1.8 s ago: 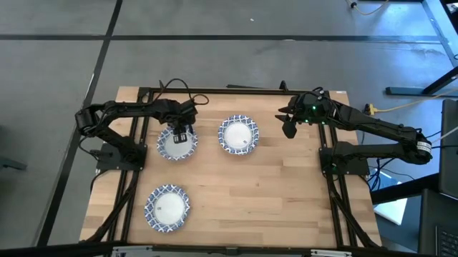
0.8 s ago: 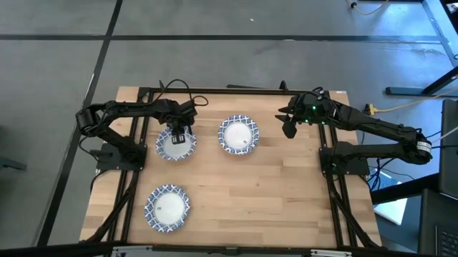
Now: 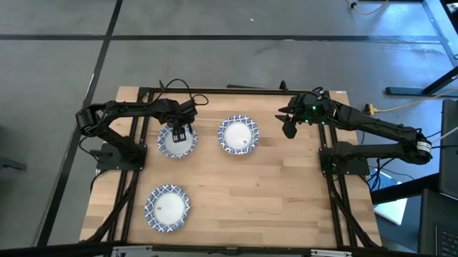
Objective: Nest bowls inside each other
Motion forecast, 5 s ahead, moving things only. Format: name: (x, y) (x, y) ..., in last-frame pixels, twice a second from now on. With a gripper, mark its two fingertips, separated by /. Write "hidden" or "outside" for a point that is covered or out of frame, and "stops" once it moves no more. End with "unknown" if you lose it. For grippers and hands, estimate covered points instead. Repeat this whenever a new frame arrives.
blue patterned paper bowl: (177, 140) (177, 138) (177, 138) (177, 138) (178, 138) (179, 138) (190, 131) (210, 123) (232, 126) (234, 133) (230, 135)
robot's left gripper: (179, 121)/(181, 129) (182, 115)/(184, 124) (182, 115)/(184, 123) (180, 118)/(182, 127) (180, 119)/(181, 126) (180, 121)/(181, 124) (185, 117)/(185, 118) (204, 106)/(204, 106) (230, 112)/(230, 112) (233, 117)/(233, 117) (224, 118)/(225, 119)

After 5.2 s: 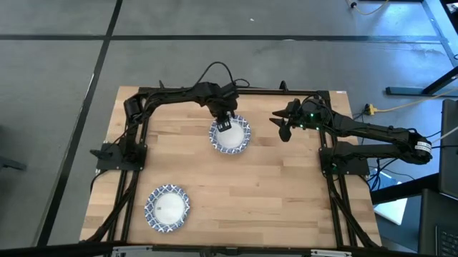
blue patterned paper bowl: (167, 208) (167, 208) (167, 208) (167, 208) (167, 208) (167, 208) (167, 208) (168, 207) (169, 207) (176, 198) (206, 165)
robot's left gripper: (225, 117)/(226, 122) (221, 103)/(222, 109) (195, 129)/(195, 135) (185, 150)/(184, 156) (178, 175)/(176, 182) (176, 178)/(174, 185) (179, 185)/(176, 191) (177, 187)/(175, 193) (177, 189)/(176, 191) (179, 183)/(179, 184) (199, 159)/(199, 159)

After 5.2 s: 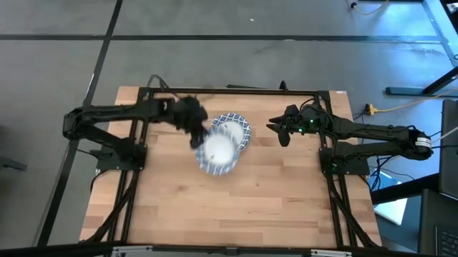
blue patterned paper bowl: (218, 151) (227, 139) (231, 132) stops
robot's left gripper: (209, 134)/(209, 134) (217, 115)/(217, 115) (222, 121)/(222, 121) (219, 120)/(220, 121) (221, 115)/(223, 121) (204, 92)/(207, 99) (182, 94)/(185, 101) (179, 106)/(182, 113) (176, 113)/(179, 119) (176, 119)/(179, 124) (175, 120)/(178, 125)
robot's right gripper: (267, 125)/(269, 121) (267, 126)/(269, 121) (267, 126)/(269, 121) (267, 126)/(269, 121) (267, 126)/(269, 121) (267, 124)/(270, 119) (281, 110)/(284, 105) (281, 113)/(284, 107) (285, 120)/(287, 115) (286, 125)/(288, 120) (284, 129)/(286, 124)

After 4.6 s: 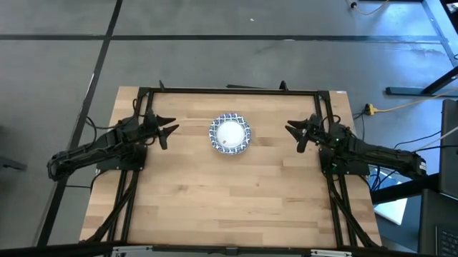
robot's right gripper: (286, 126)/(288, 121) (285, 128)/(286, 124) (284, 129)/(286, 124) (284, 130)/(286, 125) (283, 134)/(285, 129) stops

